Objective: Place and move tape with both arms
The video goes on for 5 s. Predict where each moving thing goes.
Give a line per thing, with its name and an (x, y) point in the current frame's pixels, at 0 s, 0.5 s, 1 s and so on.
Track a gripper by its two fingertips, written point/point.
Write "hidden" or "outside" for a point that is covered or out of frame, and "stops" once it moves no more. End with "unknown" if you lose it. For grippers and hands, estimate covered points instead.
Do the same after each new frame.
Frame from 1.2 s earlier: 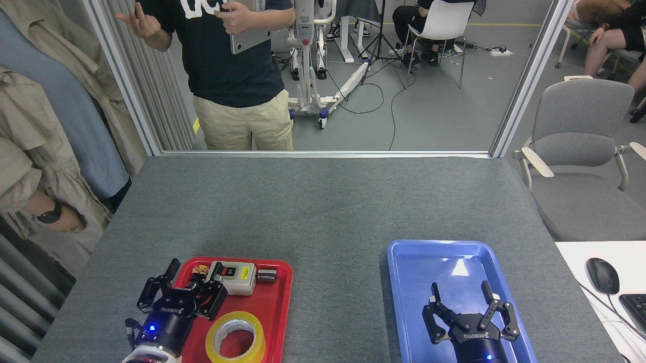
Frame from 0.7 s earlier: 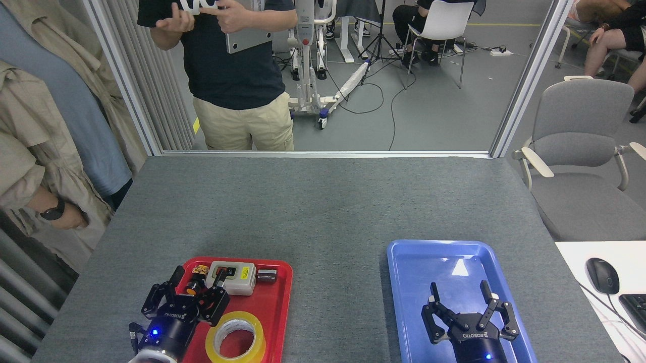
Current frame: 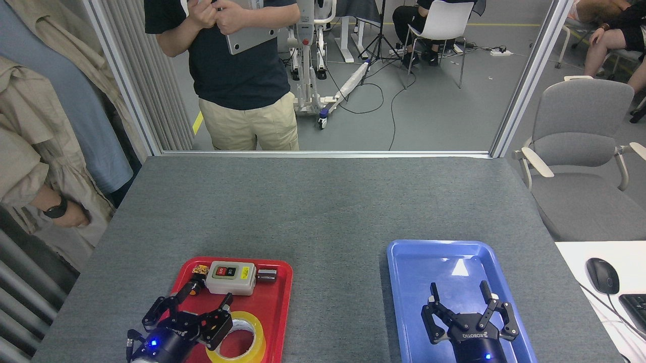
yellow tape roll: (235, 340) (235, 340) (238, 340) (262, 324) (293, 299) (306, 299) (318, 298) (329, 305) (351, 313) (387, 307) (454, 288)
robot's left gripper: (192, 285)/(230, 294) (199, 310)/(234, 320) (224, 327)/(224, 327) (249, 290)/(249, 290) (291, 292)/(291, 292) (303, 292)/(303, 292) (314, 287)/(314, 287) (326, 292)/(326, 292) (313, 291)/(328, 306) (264, 263)/(275, 270) (194, 267)/(226, 275)
robot's right gripper: (480, 281)/(434, 284) (481, 281)/(435, 283) (481, 282)/(435, 284) (481, 282)/(435, 284) (434, 280)/(394, 299) (398, 291)/(367, 322) (366, 304)/(338, 336) (342, 310)/(318, 342) (332, 318)/(327, 326) (359, 315)/(358, 316) (434, 267)/(433, 267)

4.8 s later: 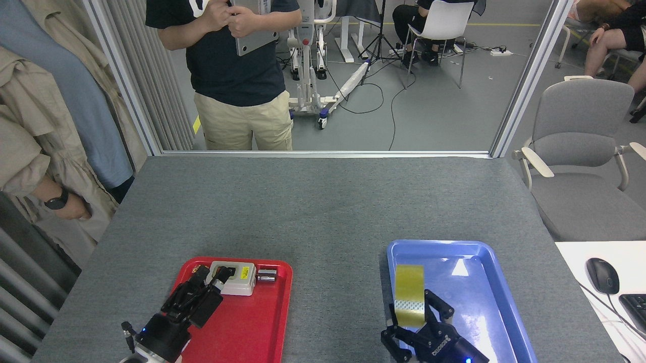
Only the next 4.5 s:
yellow tape roll: (409, 295) (507, 278) (505, 290) (487, 305) (475, 306) (477, 314) stops
robot's left gripper: (208, 265)/(226, 266) (187, 271)/(223, 281) (178, 276)/(214, 285) (178, 281)/(214, 290) (179, 285)/(214, 294) (166, 279)/(201, 282) (140, 267)/(176, 271) (104, 268)/(146, 271) (88, 268)/(132, 269) (112, 276)/(154, 275)
robot's right gripper: (385, 299)/(384, 300) (482, 271)/(480, 271) (484, 284)/(477, 286) (479, 298)/(449, 304) (484, 300)/(445, 308) (499, 267)/(454, 270) (509, 272)/(464, 265) (487, 269)/(445, 265) (487, 268)/(444, 265) (484, 273)/(441, 270)

